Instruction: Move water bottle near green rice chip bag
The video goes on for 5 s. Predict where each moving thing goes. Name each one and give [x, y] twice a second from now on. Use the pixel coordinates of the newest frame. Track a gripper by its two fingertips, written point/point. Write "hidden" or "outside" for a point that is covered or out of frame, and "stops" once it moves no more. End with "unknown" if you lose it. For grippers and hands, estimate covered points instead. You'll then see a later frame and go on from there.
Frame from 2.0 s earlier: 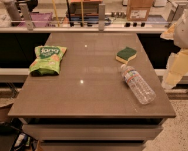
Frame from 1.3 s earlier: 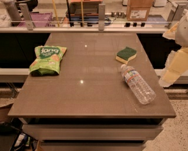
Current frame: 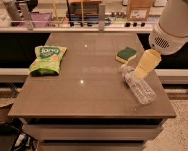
clear plastic water bottle: [138, 84] [138, 84] [138, 84] [138, 84] [138, 84] [137, 85] [135, 86] [135, 86] [135, 86] [134, 83] [130, 74]
robot gripper: [135, 79]/[168, 47] [129, 78]/[169, 51] [125, 79]/[166, 58] [119, 82]/[159, 64] [114, 85]/[152, 68] [116, 88]/[148, 74] [123, 89]/[142, 79] [124, 89]/[141, 80] [126, 89]/[140, 80] [124, 86]/[139, 77] [120, 78]/[136, 68]

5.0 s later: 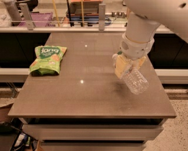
clear plastic water bottle: [130, 74] [124, 65] [113, 55] [105, 48] [101, 45] [96, 43] [86, 44] [81, 46] [78, 49] [76, 53] [73, 56]
robot gripper: [120, 78]/[136, 68] [112, 68]/[130, 59] [101, 59]/[121, 50] [92, 51]/[113, 44] [89, 48]/[110, 42] [84, 45]/[104, 42] [76, 44]/[94, 42] [72, 45]/[89, 45] [70, 48]/[87, 49] [68, 53]/[84, 54] [65, 56]/[81, 57]

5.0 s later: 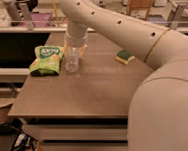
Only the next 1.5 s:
robot gripper: [65, 56]/[81, 57] [63, 58]/[78, 58] stops

